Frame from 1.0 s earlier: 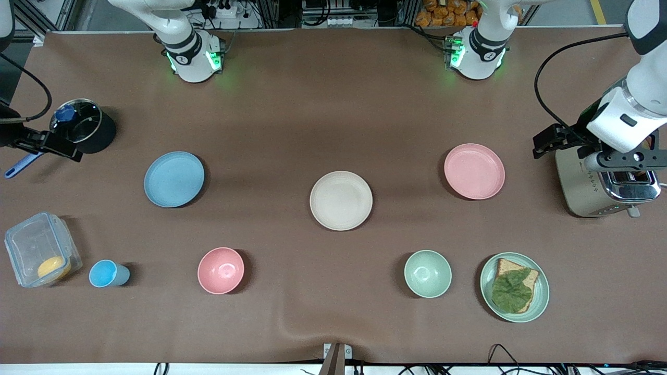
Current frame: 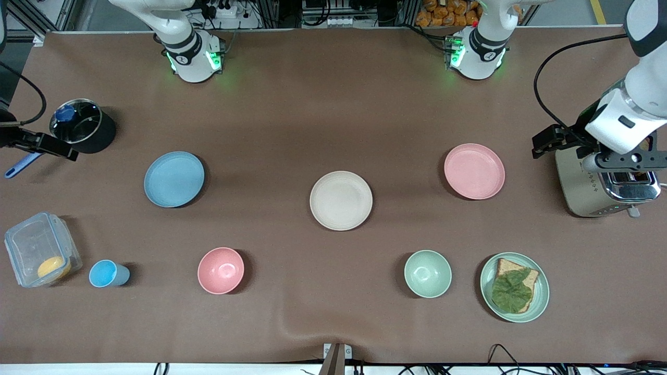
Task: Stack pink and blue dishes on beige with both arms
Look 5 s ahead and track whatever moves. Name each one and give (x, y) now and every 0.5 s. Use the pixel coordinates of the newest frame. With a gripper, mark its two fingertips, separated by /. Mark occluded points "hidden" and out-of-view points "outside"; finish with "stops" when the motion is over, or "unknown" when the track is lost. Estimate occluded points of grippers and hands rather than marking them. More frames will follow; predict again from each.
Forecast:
pink plate: (474, 171) (474, 171) (474, 171) (474, 171) (474, 171) (473, 170) (473, 171) (473, 172) (449, 178) (410, 186) (351, 202)
robot's left gripper: (534, 156)/(575, 155) (523, 161)/(560, 161) (514, 176)/(548, 176) (491, 184)/(518, 186) (481, 178)/(505, 182) (479, 177)/(501, 184) (483, 178)/(503, 185) (495, 186)/(498, 188) (497, 192)/(498, 192) (431, 192)/(432, 192) (379, 206)/(380, 206)
robot's right gripper: (38, 150)/(75, 157) (54, 169)/(83, 172) (92, 180)/(119, 177) (121, 187)/(144, 182) (136, 191)/(158, 183) (147, 191)/(156, 185) (150, 186)/(151, 186) (143, 186)/(144, 186) stops

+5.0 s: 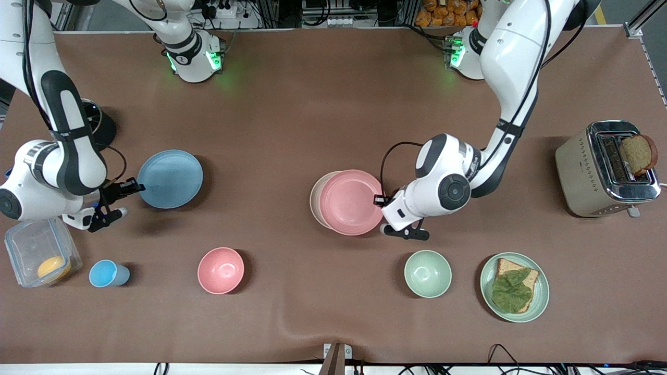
pink plate: (352, 202) (339, 197) stops
blue plate: (170, 178) (191, 177) (233, 175) (294, 171) (326, 186) (335, 194) stops
robot's left gripper: (381, 205)/(382, 205) (365, 198)/(368, 199) (387, 212)/(412, 214) (442, 211)/(477, 213) (513, 174)/(556, 177) (556, 161)/(594, 160) (557, 152)/(597, 153) (559, 151)/(600, 152) stops
robot's right gripper: (142, 188)/(143, 187) (160, 185)/(161, 184) (205, 178)/(206, 178) (267, 168)/(267, 168) (297, 180)/(298, 180) (306, 187)/(306, 187) (303, 190)/(315, 191) (257, 194)/(280, 198) (163, 205)/(190, 206) (98, 202)/(130, 201) (38, 148)/(76, 149)

